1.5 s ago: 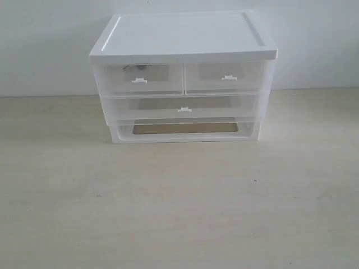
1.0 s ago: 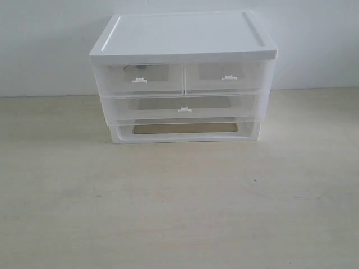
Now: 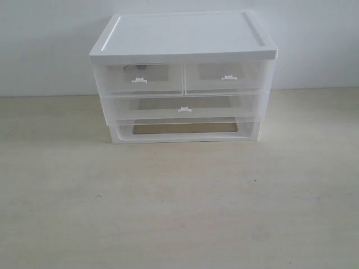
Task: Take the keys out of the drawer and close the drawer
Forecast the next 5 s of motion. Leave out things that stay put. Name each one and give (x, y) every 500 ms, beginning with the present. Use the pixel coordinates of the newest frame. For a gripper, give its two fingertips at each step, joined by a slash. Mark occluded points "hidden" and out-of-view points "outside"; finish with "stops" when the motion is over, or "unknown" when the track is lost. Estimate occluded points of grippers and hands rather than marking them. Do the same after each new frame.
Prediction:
small clear plastic drawer: (141, 74) (141, 74) (141, 74) (141, 74) (141, 74) (141, 74) (141, 74) (141, 74) (141, 74) (137, 75) (134, 76)
robot's left gripper: outside (120, 68)/(130, 95) (128, 69)/(137, 95) (129, 71)/(138, 97) (129, 71)/(138, 97) (138, 70)/(145, 96) (138, 79)/(142, 100) (136, 71)/(141, 87) (144, 74)/(146, 88) (141, 78)/(141, 80) (124, 85)/(124, 88)
robot's right gripper: outside outside outside outside outside (258, 80)/(258, 80) (243, 75)/(243, 75) (244, 74)/(244, 74) stops

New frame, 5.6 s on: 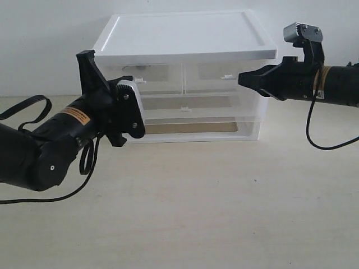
bunch of keys with blue fob: (140, 65) (140, 65) (140, 65) (140, 65) (140, 65) (140, 65) (140, 65) (140, 65) (140, 65) (139, 66) (135, 73)
small clear plastic drawer: (141, 74) (141, 74) (140, 74) (140, 74) (140, 74) (140, 74) (140, 74) (140, 74) (140, 74) (138, 76) (133, 87)
robot's left gripper: (131, 79)/(133, 84) (130, 68)/(138, 91) (144, 77)/(147, 91) (135, 80)/(135, 82) (123, 88)/(127, 94) (119, 96)/(132, 102) (120, 82)/(128, 78) (133, 83)/(138, 73) (139, 83)/(141, 80) (139, 86)/(140, 84) (134, 101)/(134, 99)

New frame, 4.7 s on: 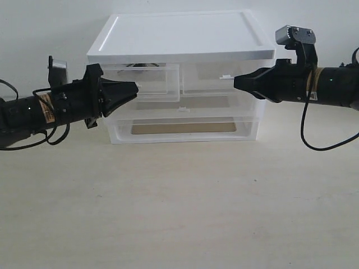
bunch of keys with blue fob: (139, 66) (133, 77) (132, 82) (132, 87) (132, 88) (132, 88) (132, 87) (132, 90) (131, 93) (132, 93) (132, 90)
small clear plastic drawer: (137, 78) (130, 93) (128, 98) (126, 103) (125, 104) (126, 104) (127, 104) (129, 105) (131, 107) (132, 107) (130, 103)
robot's left gripper: (138, 90)/(139, 88) (131, 114)/(132, 112) (125, 140)/(126, 138) (136, 153)/(139, 148) (115, 119)/(123, 117) (95, 91)/(113, 128) (104, 98)/(117, 130) (115, 115)/(118, 126) (110, 112)/(113, 120) (113, 115)/(114, 123) (95, 87)/(100, 99)

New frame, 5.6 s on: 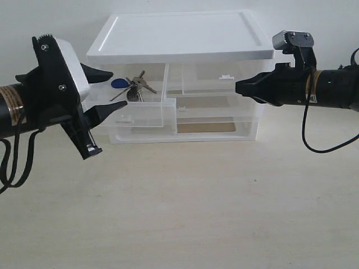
bunch of keys with blue fob: (133, 87) (133, 87) (133, 87) (133, 87) (135, 95) (148, 125) (161, 155) (174, 186) (185, 222) (189, 237) (189, 237)
robot's left gripper: (111, 76)/(124, 103) (85, 41)/(108, 46) (120, 68)/(141, 72) (132, 81)/(151, 86) (139, 84)/(144, 85) (136, 64)/(139, 65) (166, 83)/(169, 85) (187, 168)/(189, 171) (180, 163)/(201, 185) (113, 119)/(116, 120) (61, 117)/(64, 118)

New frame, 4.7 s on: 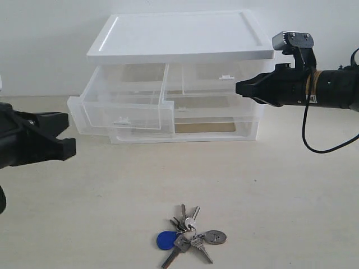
small clear plastic drawer: (125, 100) (127, 100) (135, 101) (135, 100) (137, 91) (138, 82) (140, 74) stops
robot's left gripper: (66, 119)/(68, 119) (70, 114)/(73, 115) (82, 97)/(85, 97) (60, 68)/(63, 69) (132, 124)/(134, 124) (145, 99)/(147, 100) (136, 82)/(138, 82) (106, 63)/(108, 64) (46, 66)/(49, 67) (3, 42)/(6, 43) outside
robot's right gripper: (237, 87)/(237, 87) (237, 87)/(237, 87) (237, 87)/(237, 87) (238, 88)/(238, 88) (238, 88)/(238, 88) (238, 88)/(238, 88) (238, 88)/(238, 88) (238, 88)/(238, 88) (254, 71)/(254, 71) outside outside

